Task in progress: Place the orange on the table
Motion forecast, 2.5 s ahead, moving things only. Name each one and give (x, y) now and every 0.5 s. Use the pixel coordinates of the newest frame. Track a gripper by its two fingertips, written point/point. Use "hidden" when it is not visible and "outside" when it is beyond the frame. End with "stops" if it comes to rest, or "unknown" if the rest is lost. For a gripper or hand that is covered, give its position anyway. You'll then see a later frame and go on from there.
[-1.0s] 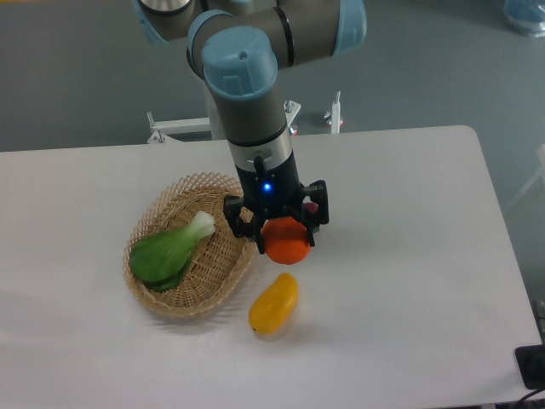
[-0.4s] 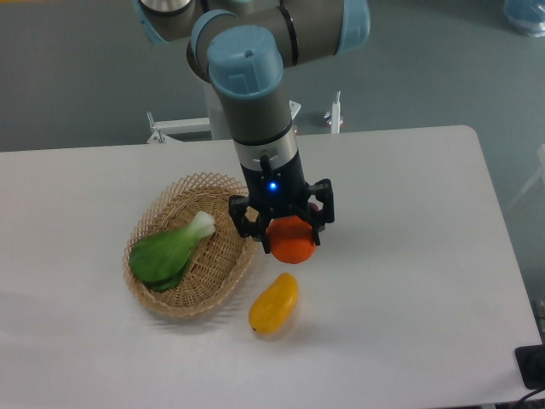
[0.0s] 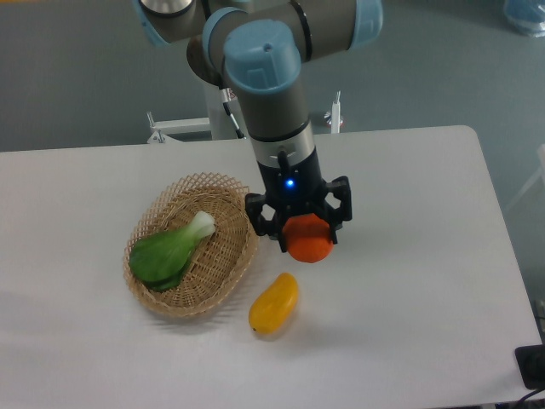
orange: (308, 238) (364, 227) (394, 240) (381, 256) (364, 265) (359, 269)
gripper: (326, 241)/(280, 249) (380, 229)/(335, 234) (417, 244)/(375, 245) (401, 261)/(362, 261) (384, 267)/(347, 265) (377, 273)/(341, 271)

